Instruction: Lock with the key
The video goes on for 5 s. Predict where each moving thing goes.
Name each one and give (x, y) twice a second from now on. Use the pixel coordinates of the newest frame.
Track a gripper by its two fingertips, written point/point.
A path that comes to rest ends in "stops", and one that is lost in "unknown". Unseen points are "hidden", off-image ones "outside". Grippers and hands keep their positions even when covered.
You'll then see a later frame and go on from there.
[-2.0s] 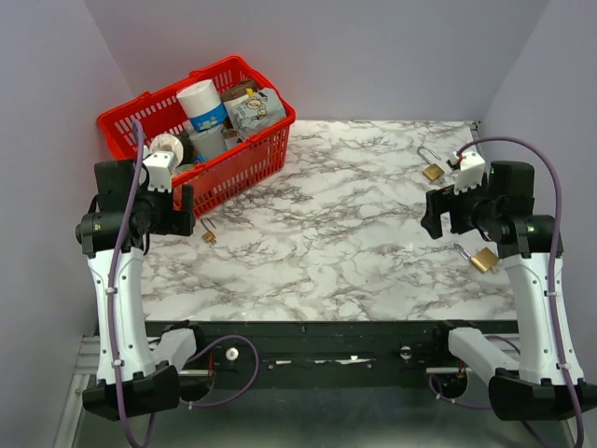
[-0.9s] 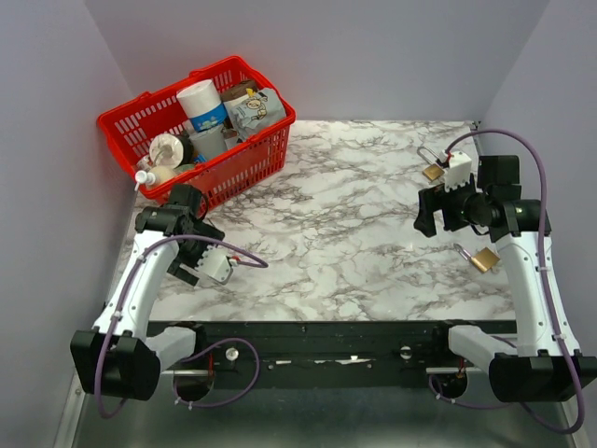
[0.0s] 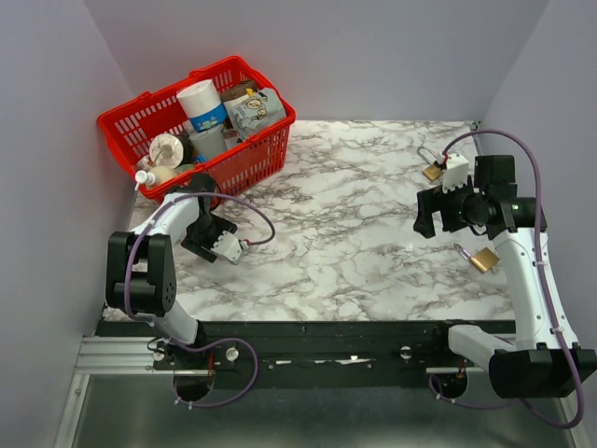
robot's left gripper: (213, 233)/(200, 251) (213, 234)/(202, 250) (212, 235)/(202, 248) (215, 235)/(210, 242) (272, 207)/(265, 214) (321, 216)/(314, 224) (333, 210)/(328, 220) (335, 211)/(331, 222) (338, 206)/(335, 216) (342, 201)/(340, 212) (340, 200)/(338, 213)
robot's right gripper: (416, 226)/(445, 215) (415, 228)/(444, 218) (415, 229)/(443, 219) (414, 229)/(442, 220) (397, 222)/(421, 218) (365, 195)/(380, 200) (339, 209)/(351, 210) (335, 206)/(345, 207) (337, 206)/(345, 207) (336, 205)/(341, 207) (336, 205)/(336, 205)

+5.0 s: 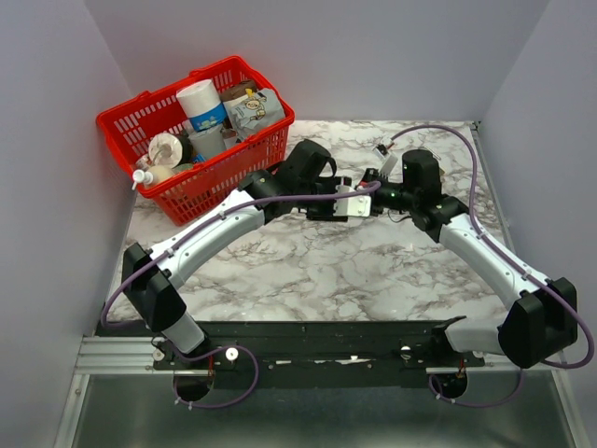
small brass padlock: hidden hidden (343, 220) (340, 232) (337, 236) (337, 236) (337, 240) stops
robot's left gripper: (340, 197)/(338, 215) (309, 175)/(317, 211) (307, 198)/(312, 229) (323, 220)/(324, 237) (326, 229)/(326, 247) (327, 237)/(327, 237) (324, 243)/(324, 243) (326, 242)/(326, 242) (326, 243)/(326, 243) (330, 244)/(330, 244) (331, 245)/(331, 245)
robot's right gripper: (336, 205)/(336, 205) (351, 203)/(351, 203) (356, 224)/(356, 224) (353, 235)/(353, 235) (351, 237)/(351, 237) (348, 236)/(348, 236) (351, 246)/(348, 224) (346, 255)/(344, 239) (344, 248)/(344, 243) (342, 248)/(342, 244) (341, 253)/(340, 249)

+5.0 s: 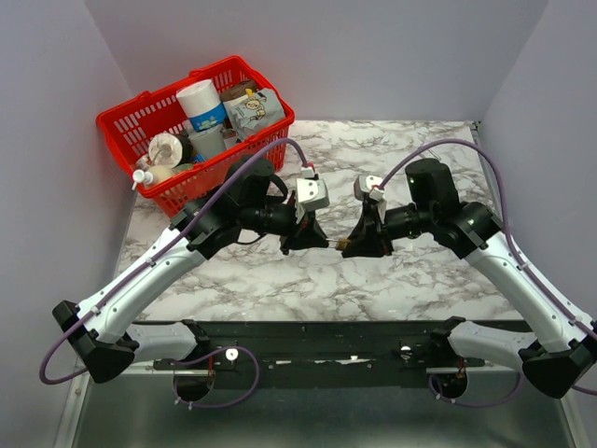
small brass padlock: (337, 244) (331, 232) (347, 180) (354, 174) (354, 174) (354, 174) (353, 175) (352, 178) (331, 175) stops
robot's left gripper: (331, 245)/(331, 245) (323, 203)/(330, 225) (292, 155)/(311, 158) (336, 172)/(353, 169) (354, 177)/(365, 175) (357, 177)/(366, 174) (356, 180)/(364, 178) (360, 185)/(360, 185) (338, 176)/(341, 174) (340, 183)/(345, 180) (339, 183)/(344, 181)
robot's right gripper: (341, 253)/(340, 249) (336, 241)/(336, 238) (345, 193)/(348, 190) (351, 186)/(354, 184) (350, 187)/(353, 184) (351, 185)/(354, 182) (351, 186)/(354, 184) (349, 193)/(357, 186) (347, 206)/(357, 196) (342, 196)/(348, 190) (343, 193)/(343, 193)

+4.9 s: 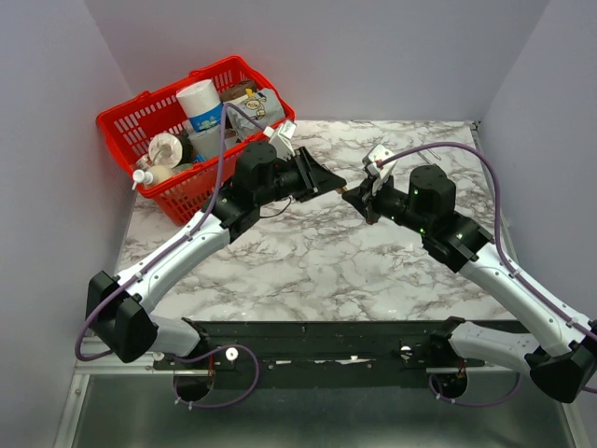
small brass padlock: (335, 180) (327, 167) (313, 170) hidden hidden (284, 222) stops
small key: (343, 192) (341, 194) (348, 201) (346, 203) (343, 207) (342, 209) (340, 213) (323, 217) (302, 223) (294, 224) (297, 224)
robot's left gripper: (340, 184)/(345, 182) (331, 170)/(336, 167) (310, 166)/(317, 166) (277, 219)/(284, 220) (278, 225)/(286, 225) (280, 228)/(287, 227) (273, 227)/(296, 225) (272, 195)/(302, 193) (241, 197)/(269, 193) (230, 182)/(257, 174) (228, 182)/(254, 172)
robot's right gripper: (343, 193)/(343, 193) (343, 197)/(343, 197) (349, 206)/(349, 206) (351, 201)/(351, 201) (345, 208)/(345, 208) (343, 211)/(343, 211) (343, 213)/(343, 213) (327, 220)/(327, 220) (301, 217)/(301, 217) (295, 223)/(295, 223) (298, 228)/(298, 228)

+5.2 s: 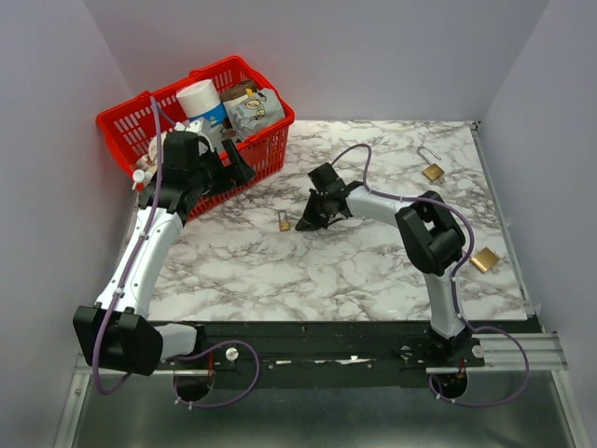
long-shackle brass padlock: (430, 166) (430, 166) (430, 166) (430, 166) (430, 166) (430, 166) (430, 166) (430, 166) (430, 166) (422, 172) (399, 190)
robot's left gripper: (227, 182)/(254, 172) (228, 182)/(255, 172) (230, 174)/(257, 172) (232, 166)/(261, 170) (241, 168)/(268, 173) (246, 165)/(272, 171) (246, 169)/(272, 175) (243, 169)/(270, 176) (242, 169)/(269, 175) stops
robot's right gripper: (297, 228)/(299, 229) (290, 223)/(304, 230) (311, 200)/(337, 200) (412, 204)/(435, 201) (446, 210)/(470, 202) (445, 169)/(467, 158) (430, 178)/(450, 167) (439, 167)/(457, 159) (445, 155)/(451, 150) (432, 168)/(436, 164) (399, 192)/(402, 188)

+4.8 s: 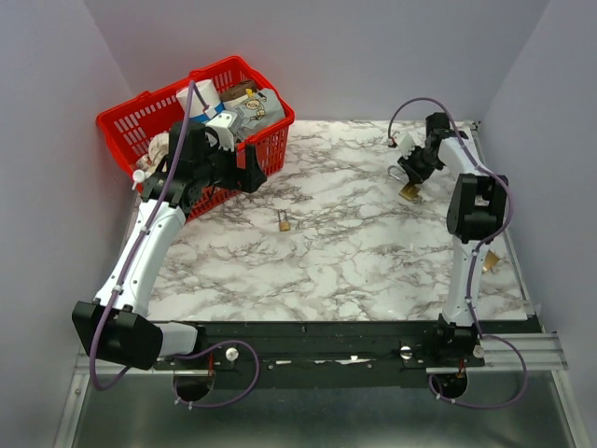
long-shackle brass padlock: (405, 185) (386, 202) (386, 202) (386, 202) (386, 202) (387, 204) (380, 205) (352, 215) (330, 231) (325, 237) (325, 239)
robot's left gripper: (239, 169)/(266, 177) (239, 170)/(266, 177) (241, 170)/(268, 177) (241, 170)/(268, 177) (241, 169)/(268, 176) (240, 168)/(268, 175) (254, 172)/(274, 197) (303, 202)/(304, 235) (315, 205)/(313, 235) (313, 219)/(311, 236) (311, 235)/(311, 235)
robot's right gripper: (410, 183)/(413, 179) (395, 201)/(406, 186) (386, 209)/(399, 194) (384, 216)/(397, 201) (385, 217)/(396, 201) (386, 216)/(394, 205) (382, 216)/(390, 206) (356, 224)/(359, 212) (341, 247)/(340, 233) (335, 255)/(334, 240) (336, 254)/(334, 239)

